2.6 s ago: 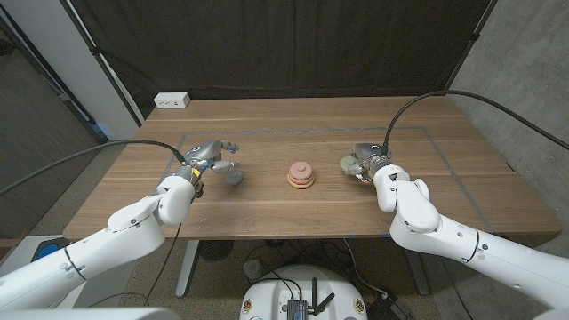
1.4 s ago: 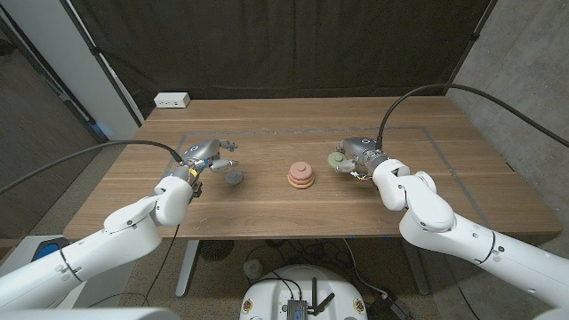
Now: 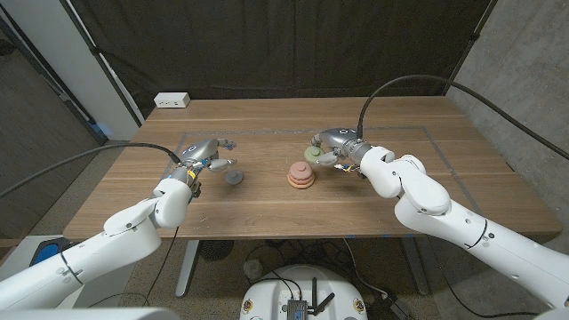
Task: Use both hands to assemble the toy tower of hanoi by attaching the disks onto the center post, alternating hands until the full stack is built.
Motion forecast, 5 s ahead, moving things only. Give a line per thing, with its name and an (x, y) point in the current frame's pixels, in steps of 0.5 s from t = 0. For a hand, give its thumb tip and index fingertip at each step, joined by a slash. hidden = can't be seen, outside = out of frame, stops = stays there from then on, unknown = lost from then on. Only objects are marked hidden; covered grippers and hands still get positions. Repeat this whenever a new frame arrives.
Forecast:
green disk: (314, 154) (307, 154) (301, 155) (299, 158) (299, 160) (300, 163) stops
right robot hand: (316, 162)/(314, 145) (308, 161)/(307, 145) (302, 162)/(301, 146) (299, 165)/(298, 148) (299, 168)/(298, 151) (299, 170)/(298, 154) stops

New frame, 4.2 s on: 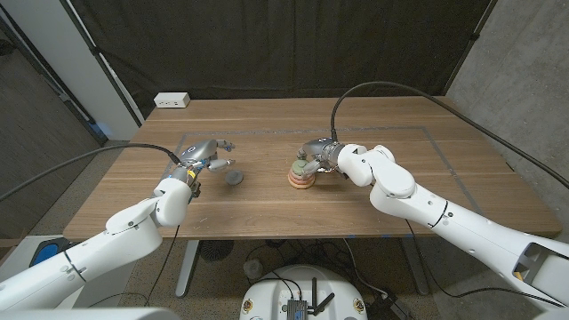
right robot hand: (301, 175)/(300, 158) (300, 174)/(300, 157) (300, 173)/(300, 156) (302, 172)/(301, 154) (307, 168)/(307, 151) (311, 165)/(313, 148) (316, 162)/(318, 145) (326, 160)/(328, 143) (335, 158)/(337, 141) (344, 158)/(346, 140) (352, 159)/(355, 141)

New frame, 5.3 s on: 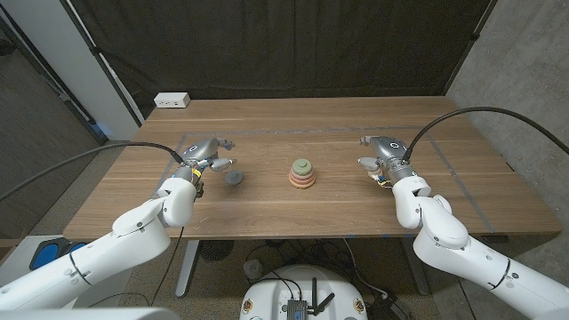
left robot hand: (236, 160)/(234, 145) (234, 161)/(233, 146) (232, 163)/(232, 147) (229, 166)/(231, 149) (225, 171)/(230, 152) (226, 175)/(231, 156) (229, 181)/(233, 159) (231, 185)/(236, 161) (233, 186)/(238, 164) (234, 187)/(239, 166) (235, 187)/(239, 169)

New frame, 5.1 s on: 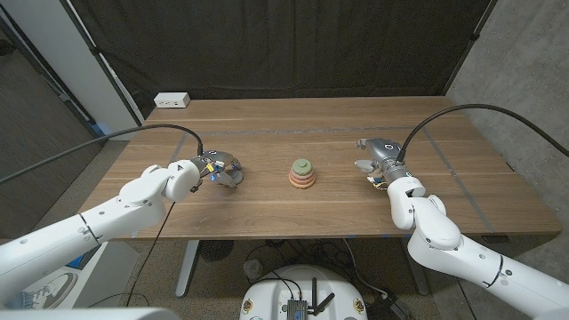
gray disk: (234, 177) (234, 177) (234, 177) (233, 175) (233, 170) (234, 166) (236, 162) (238, 158) (242, 154) (250, 152) (260, 150)
left robot hand: (235, 187)/(239, 169) (235, 187)/(237, 170) (234, 187)/(238, 169) (233, 186)/(238, 167) (233, 181)/(238, 163) (234, 176)/(240, 159) (236, 172)/(242, 156) (235, 166)/(243, 152) (238, 160)/(247, 147) (246, 159)/(255, 144) (256, 157)/(265, 142)

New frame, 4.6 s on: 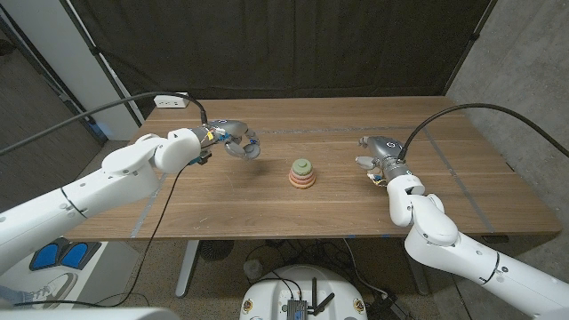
gray disk: (252, 151) (262, 149) (275, 149) (286, 150) (292, 152) (296, 154) (300, 157) (301, 159) (302, 162) stops
left robot hand: (247, 158)/(256, 143) (258, 156)/(268, 141) (271, 156)/(281, 141) (281, 157)/(291, 142) (287, 159)/(298, 144) (291, 161)/(302, 146) (294, 163)/(306, 149) (296, 165)/(308, 152) (297, 167)/(309, 154) stops
right robot hand: (356, 160)/(359, 142) (359, 160)/(364, 143) (362, 161)/(366, 143) (364, 161)/(369, 144) (366, 163)/(371, 146) (367, 164)/(371, 147) (367, 164)/(372, 147) (368, 166)/(373, 149) (369, 167)/(374, 150) stops

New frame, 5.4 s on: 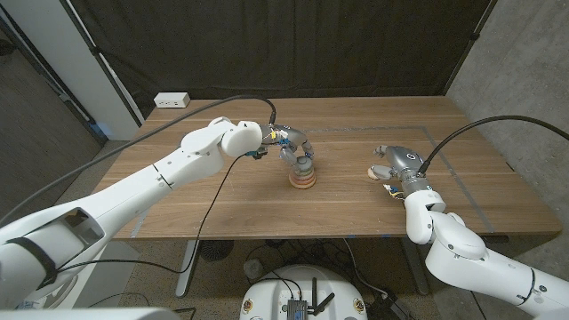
left robot hand: (296, 166)/(311, 156) (296, 167)/(310, 155) (293, 168)/(306, 152) (289, 166)/(299, 146) (282, 159)/(289, 139) (273, 158)/(279, 138) (262, 160)/(265, 141) (252, 163)/(252, 144) (242, 165)/(240, 146) (239, 166)/(237, 148) (237, 167)/(235, 148)

